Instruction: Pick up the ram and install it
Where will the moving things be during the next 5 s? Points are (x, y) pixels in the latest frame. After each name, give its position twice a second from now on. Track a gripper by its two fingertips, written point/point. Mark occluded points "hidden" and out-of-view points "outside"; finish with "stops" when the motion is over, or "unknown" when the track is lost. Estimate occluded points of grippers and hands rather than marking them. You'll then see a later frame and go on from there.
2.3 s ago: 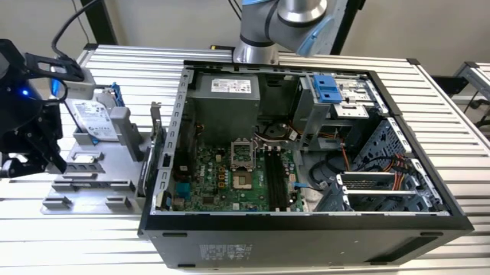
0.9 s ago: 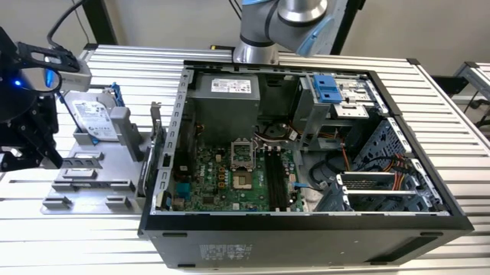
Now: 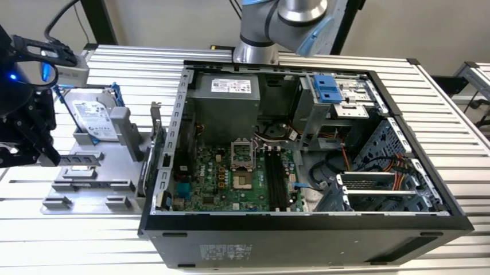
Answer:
RAM stick: (55, 160) (54, 158) (53, 157) (52, 157) (52, 156) (51, 156) (50, 155) (49, 153) (48, 152) stops
gripper: (52, 161)/(52, 161) (51, 159)/(51, 159) (50, 158)/(50, 158) (49, 158)/(49, 158) (49, 157)/(49, 157) (48, 156)/(48, 156) (47, 155)/(47, 155) (47, 154)/(47, 154) (46, 153)/(46, 153) (44, 152)/(44, 152) (43, 150)/(43, 150)

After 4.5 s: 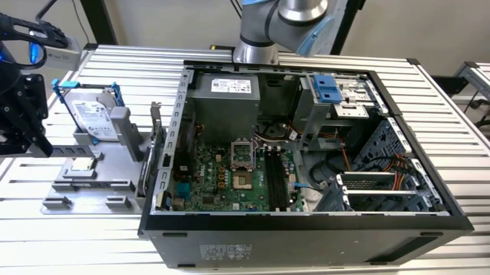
RAM stick: (47, 151) (47, 150) (46, 149) (45, 148) (44, 147) (44, 146) (43, 145) (43, 144) stops
gripper: (44, 152)/(44, 152) (43, 150)/(43, 150) (42, 149)/(42, 149) (42, 148)/(42, 148) (41, 147)/(41, 147) (40, 147)/(40, 147) (40, 146)/(40, 146) stops

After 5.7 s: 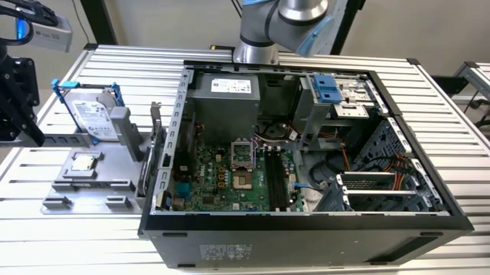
RAM stick: (40, 141) (39, 139) (38, 138) (37, 136) (36, 135) (35, 133) (34, 132) (34, 131) (33, 130) stops
gripper: (36, 141)/(36, 141) (35, 139)/(35, 139) (35, 138)/(35, 138) (35, 136)/(35, 136) (34, 135)/(34, 135) (34, 134)/(34, 134) (34, 133)/(34, 133) (34, 132)/(34, 132) (34, 131)/(34, 131) stops

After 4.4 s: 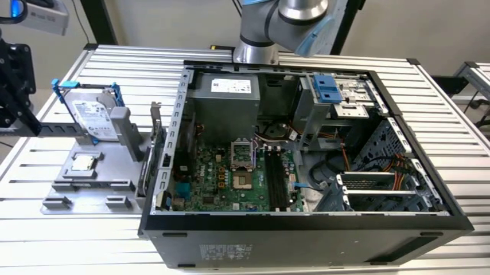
RAM stick: (33, 130) (32, 128) (31, 128) (36, 128) (46, 128) (54, 128) (60, 128) (66, 128) (70, 128) (74, 128) (79, 129)
gripper: (33, 130)/(33, 130) (32, 129)/(32, 129) (31, 128)/(31, 128) (37, 128)/(37, 128) (48, 128)/(48, 128) (57, 128)/(57, 128) (63, 128)/(63, 128) (68, 129)/(68, 129) (72, 129)/(72, 129) (77, 129)/(77, 129) (81, 129)/(81, 129)

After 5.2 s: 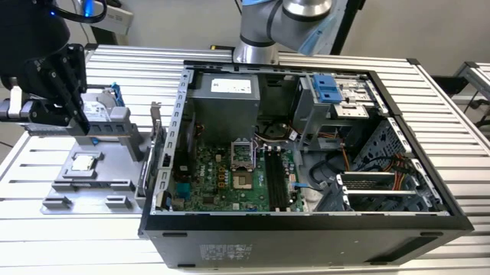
RAM stick: (80, 129) (83, 129) (85, 129) (87, 130) (88, 130) (90, 130) (92, 130) (95, 131) (98, 131) stops
gripper: (82, 129)/(82, 129) (86, 130)/(86, 130) (89, 130)/(89, 130) (91, 130)/(91, 130) (92, 130)/(92, 130) (92, 131)/(92, 131) (94, 131)/(94, 131) (98, 131)/(98, 131) (102, 131)/(102, 131) stops

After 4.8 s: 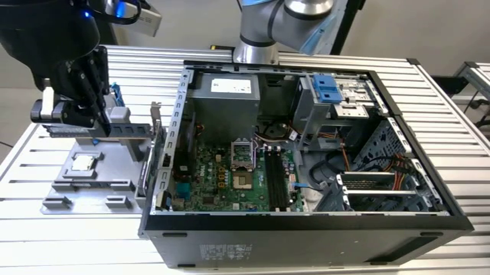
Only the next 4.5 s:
RAM stick: (100, 131) (102, 131) (103, 131) (106, 131) (109, 131) (112, 131) (115, 131) (118, 131) (122, 131) (126, 131)
gripper: (104, 131)/(104, 131) (105, 131)/(105, 131) (106, 131)/(106, 131) (109, 131)/(109, 131) (112, 131)/(112, 131) (115, 131)/(115, 131) (118, 131)/(118, 131) (121, 131)/(121, 131) (126, 131)/(126, 131) (130, 132)/(130, 132)

